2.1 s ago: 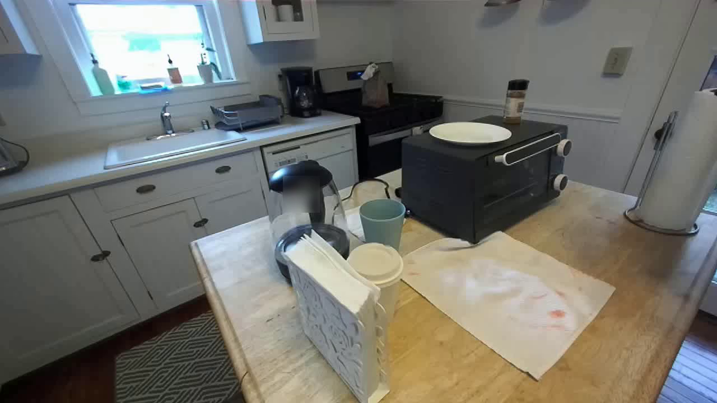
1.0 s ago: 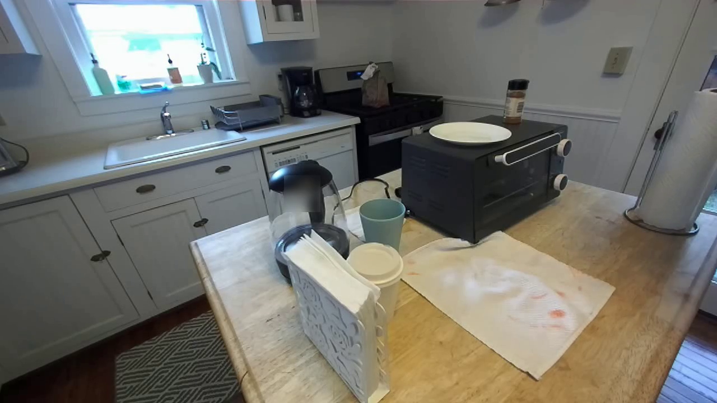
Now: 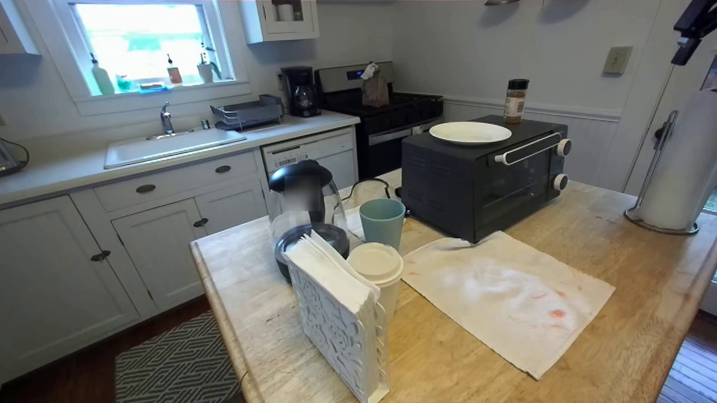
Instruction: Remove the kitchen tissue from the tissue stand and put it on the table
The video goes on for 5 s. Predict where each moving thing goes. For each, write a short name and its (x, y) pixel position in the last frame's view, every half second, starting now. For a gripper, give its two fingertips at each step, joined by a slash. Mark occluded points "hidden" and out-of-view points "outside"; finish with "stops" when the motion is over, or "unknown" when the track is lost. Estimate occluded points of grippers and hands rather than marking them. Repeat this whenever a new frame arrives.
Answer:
white paper towel roll: (688, 160) (688, 160) (688, 160) (688, 160) (688, 160) (688, 160) (688, 160) (687, 160) (685, 158) (684, 154) (686, 144)
gripper: outside/(680, 66) outside/(673, 73) outside/(688, 78) outside/(676, 81) (713, 90)/(664, 88) (708, 90)/(663, 88) outside/(660, 88) outside/(665, 92) (708, 98)/(675, 97) (692, 93)/(690, 93) (692, 92)/(690, 92)

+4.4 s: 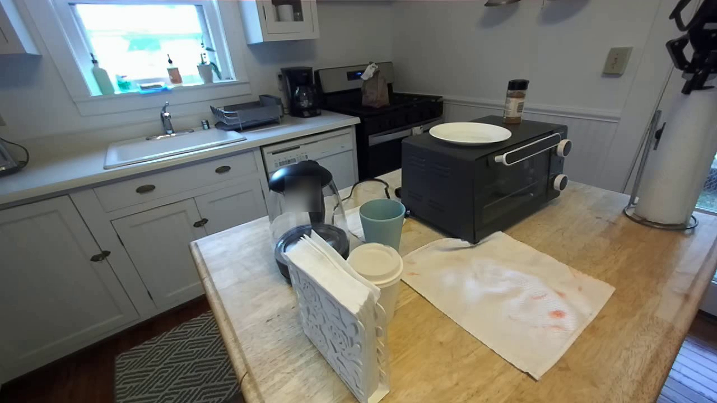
white paper towel roll: (683, 156) (686, 146) (688, 136) (694, 119) (706, 88) (713, 54) (715, 29) (707, 37) (696, 57) (682, 83) (664, 119)
gripper: (694, 94)/(688, 94) (692, 93)/(690, 93) (700, 81)/(699, 81) outside outside outside outside outside outside outside (670, 67)/(669, 67)

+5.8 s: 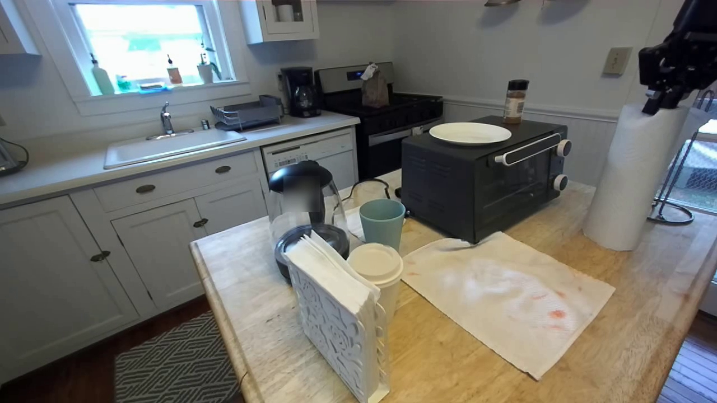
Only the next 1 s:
gripper: (663, 115)/(650, 114) (702, 82)/(659, 77) outside/(681, 41)

